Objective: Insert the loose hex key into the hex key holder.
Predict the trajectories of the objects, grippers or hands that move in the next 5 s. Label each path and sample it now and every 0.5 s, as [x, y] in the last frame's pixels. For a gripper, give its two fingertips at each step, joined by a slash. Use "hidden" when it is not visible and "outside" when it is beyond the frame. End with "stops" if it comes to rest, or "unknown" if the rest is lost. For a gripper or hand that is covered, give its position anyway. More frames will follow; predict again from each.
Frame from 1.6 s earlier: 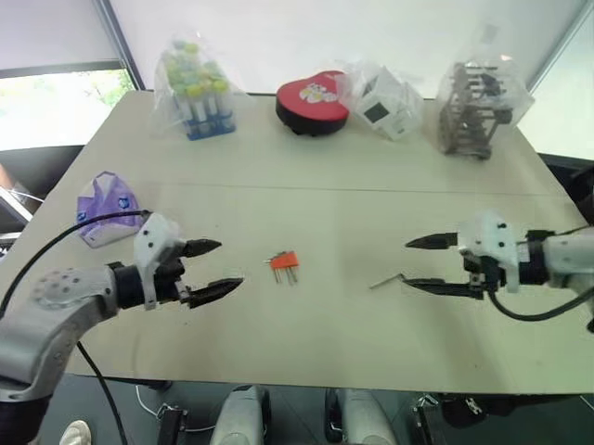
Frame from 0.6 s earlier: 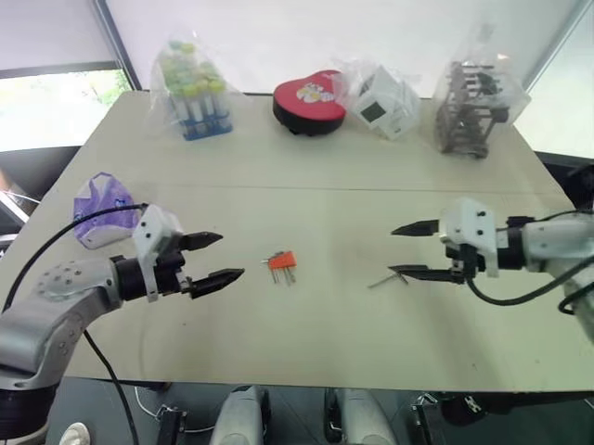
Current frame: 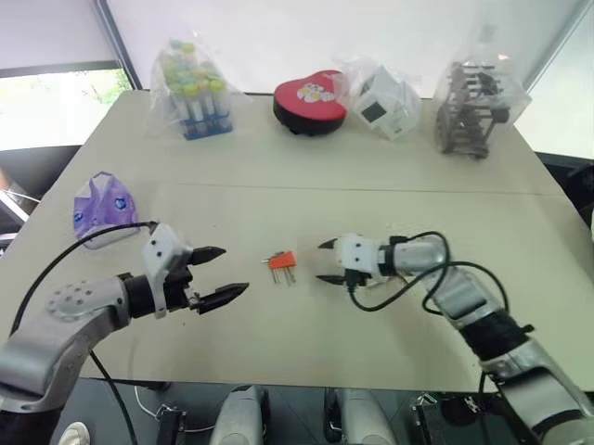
orange hex key holder: [281, 263] [277, 265] [272, 266] [268, 267] [274, 257] [284, 233] [279, 191] [274, 198] stops
silver L-shaped hex key: [390, 279] [385, 279] [381, 279] [377, 279] hidden hidden [382, 277] stops
left gripper: [226, 250]/[250, 284] [224, 254]/[248, 287] [222, 258]/[247, 291] [222, 261]/[247, 293] [213, 250]/[240, 280] [210, 227]/[236, 251] [247, 190]/[266, 213] [260, 184]/[279, 207] [271, 188]/[286, 207] [276, 196]/[287, 205] [273, 197]/[282, 206]
right gripper: [317, 247]/[316, 276] [303, 247]/[300, 275] [289, 247]/[284, 275] [281, 248]/[276, 274] [284, 242]/[281, 264] [292, 222]/[291, 239] [291, 177]/[291, 198] [286, 185]/[288, 206] [284, 188]/[286, 210] [304, 190]/[302, 217] [347, 194]/[336, 235]

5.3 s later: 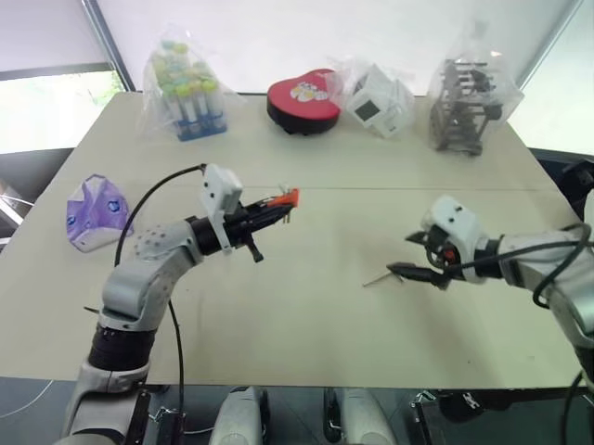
orange hex key holder: [283, 201] [294, 203] [291, 203] [291, 200] [298, 199] [299, 198] [299, 199] [301, 199] stops
silver L-shaped hex key: [384, 277] [390, 279] [388, 277] [367, 196] [349, 140] [334, 147] [324, 156] [321, 161] [321, 165] stops
left gripper: [284, 197]/[293, 206] [295, 198]/[304, 208] [291, 198]/[301, 208] [291, 196]/[301, 205] [297, 193]/[307, 203] [298, 193]/[308, 203] [298, 193]/[309, 203] [300, 194]/[310, 203] stops
right gripper: [405, 238]/[386, 266] [416, 259]/[397, 286] [405, 265]/[395, 273] [381, 178]/[376, 184] [361, 118]/[359, 124] [346, 123]/[344, 129] [335, 132]/[333, 139] [332, 136]/[330, 143] [332, 140]/[330, 147] stops

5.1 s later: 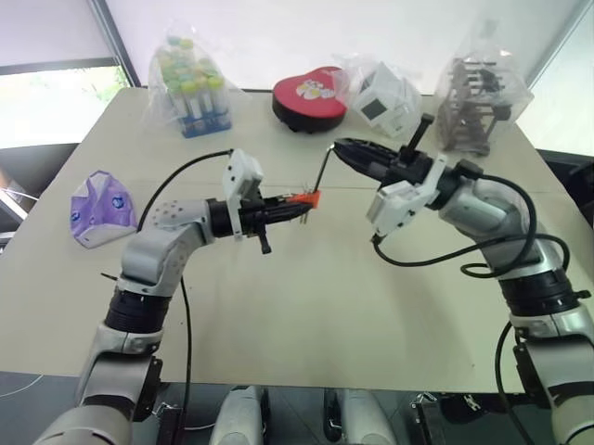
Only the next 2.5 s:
orange hex key holder: [303, 201] [303, 202] [305, 197] [311, 193] [327, 211] [342, 242]
silver L-shaped hex key: [324, 167] [327, 169] [323, 177] [324, 191] [339, 210] [351, 242]
left gripper: [303, 196]/[314, 205] [303, 197]/[314, 206] [304, 192]/[315, 200] [310, 187]/[321, 196] [327, 206]/[336, 212] [341, 235]/[348, 240]
right gripper: [335, 141]/[333, 148] [337, 143]/[335, 150] [333, 141]/[329, 159] [348, 162]/[336, 202] [385, 206]/[365, 252] [399, 220]/[373, 263]

